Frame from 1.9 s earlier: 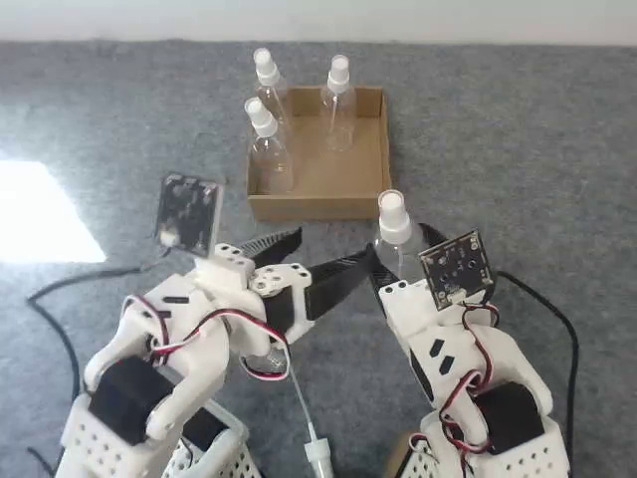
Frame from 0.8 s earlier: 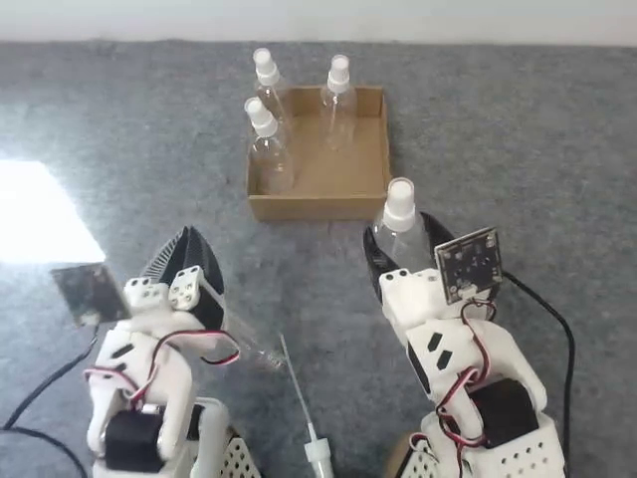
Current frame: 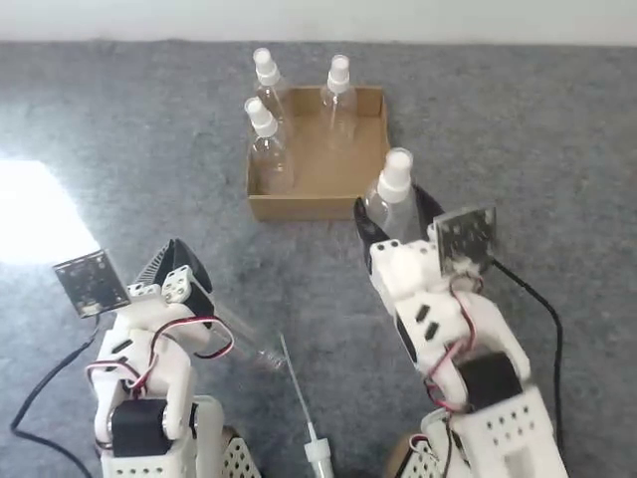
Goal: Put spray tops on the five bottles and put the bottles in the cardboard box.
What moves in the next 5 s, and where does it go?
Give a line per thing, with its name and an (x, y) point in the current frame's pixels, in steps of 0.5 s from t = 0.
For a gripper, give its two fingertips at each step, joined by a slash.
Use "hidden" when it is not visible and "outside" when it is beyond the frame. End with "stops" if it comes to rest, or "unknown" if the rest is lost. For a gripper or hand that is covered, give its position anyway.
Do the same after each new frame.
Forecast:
clear bottle with white spray top: (393, 204) (366, 153) (342, 122) (335, 131) (331, 134) (333, 135) (339, 138) (336, 140) (331, 140) stops
right gripper: (358, 198)/(413, 184) (336, 153)/(388, 145) (317, 124)/(363, 117) (310, 129)/(356, 121) (308, 132)/(352, 124) (310, 134)/(354, 126) (315, 133)/(358, 128) (312, 134)/(356, 128) (307, 137)/(351, 128) stops

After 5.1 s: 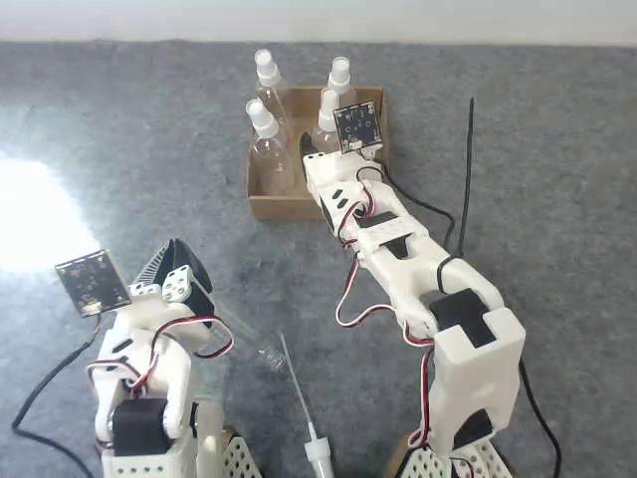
left gripper: (171, 239)/(177, 238) (171, 239)/(177, 238) (171, 239)/(177, 238) (171, 239)/(177, 238) (171, 239)/(177, 238) (171, 239)/(177, 238) (155, 243)/(161, 241) (128, 249)/(134, 247) (112, 253)/(118, 250) (103, 254)/(109, 251) (93, 255)/(99, 252)
right gripper: (305, 132)/(351, 128) (306, 140)/(353, 133) (307, 146)/(354, 137) (304, 148)/(352, 139) (309, 157)/(351, 148) (317, 161)/(348, 153) (312, 182)/(333, 175) (297, 217)/(310, 211) (281, 250)/(296, 237) (263, 281)/(288, 256) (246, 312)/(280, 275)

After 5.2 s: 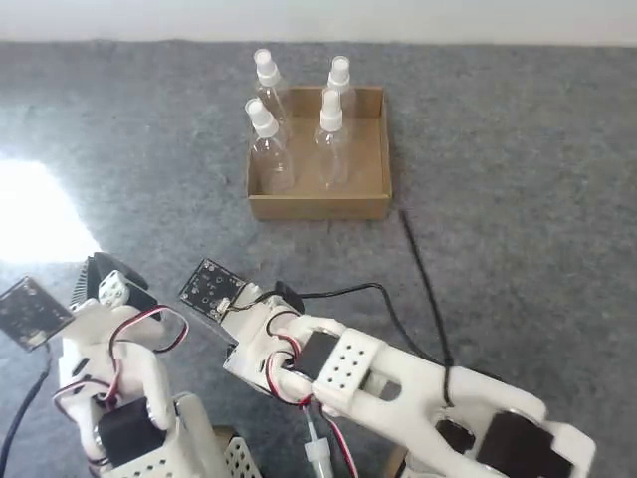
clear bottle without top: (233, 330) (247, 308) (261, 286) (271, 278) (275, 276) (278, 275) (275, 276) (282, 273) (314, 255) (364, 240) (417, 231)
right gripper: (239, 325)/(277, 283) (267, 318)/(298, 282) (295, 311)/(319, 281) (294, 306)/(320, 275) (278, 303)/(303, 269) (275, 299)/(296, 268) (275, 297)/(296, 270) (278, 297)/(304, 277) (294, 283)/(336, 272) (333, 261)/(381, 263) (383, 241)/(426, 260)

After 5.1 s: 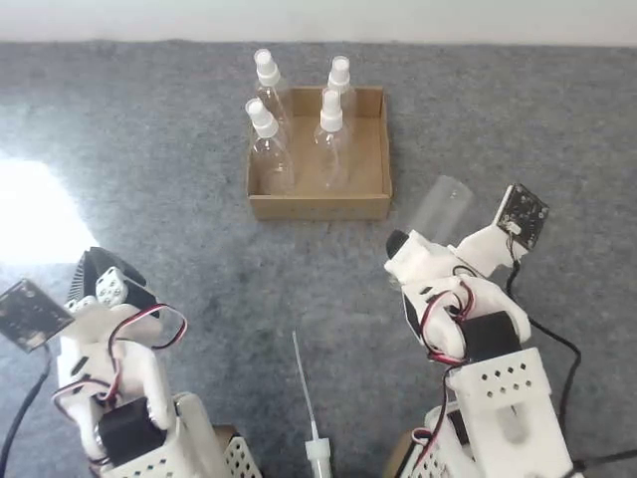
clear bottle without top: (428, 229) (401, 271) (387, 299) (393, 302) (400, 306) (407, 307) (415, 305) (423, 300) stops
right gripper: (393, 237)/(435, 259) (381, 245)/(424, 268) (374, 250)/(417, 272) (372, 242)/(417, 261) (359, 243)/(404, 252) (364, 257)/(404, 261) (383, 271)/(418, 274) (409, 276)/(443, 280) (428, 273)/(462, 274) (447, 269)/(481, 269) (437, 286)/(458, 273)

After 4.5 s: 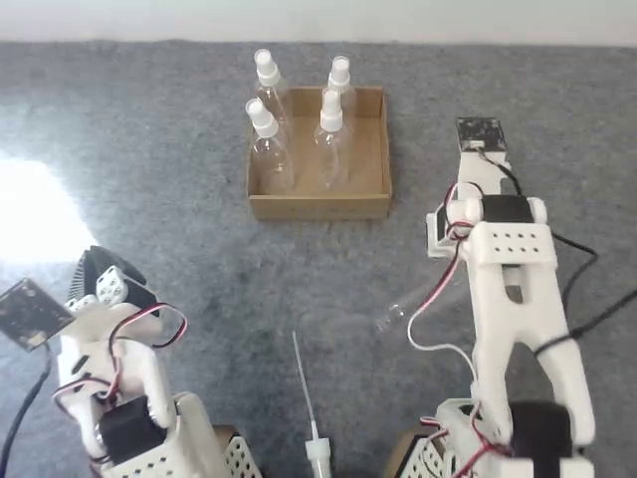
clear bottle without top: (425, 299) (425, 299) (425, 299) (425, 298) (426, 297) (426, 296) (426, 295) (426, 294) (427, 292) (429, 291) (430, 285)
right gripper: (447, 269)/(481, 269) (437, 286)/(458, 273) (428, 302)/(436, 276) (420, 313)/(426, 278) (412, 323)/(419, 279) (406, 328)/(416, 279) (405, 317)/(424, 278) (406, 314)/(424, 276) (405, 323)/(416, 276) (404, 328)/(413, 276) (404, 314)/(420, 270)

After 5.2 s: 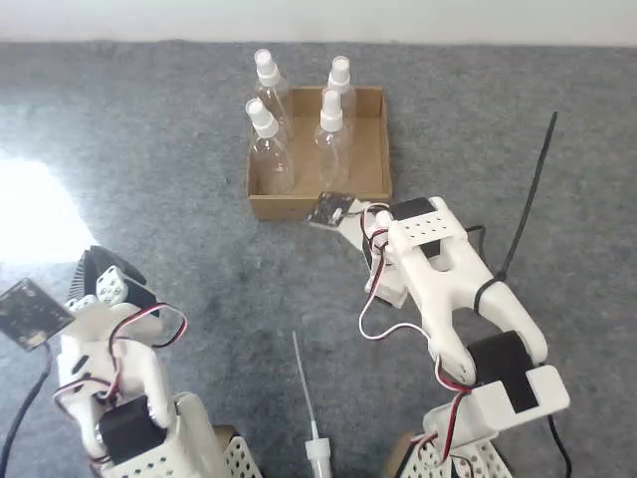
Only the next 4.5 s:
right gripper: (404, 304)/(424, 267) (398, 288)/(425, 257) (398, 297)/(417, 252) (403, 304)/(415, 254) (404, 305)/(416, 256) (404, 305)/(416, 257) (405, 311)/(416, 257) (402, 312)/(416, 257) (389, 306)/(417, 257) (386, 303)/(425, 263)

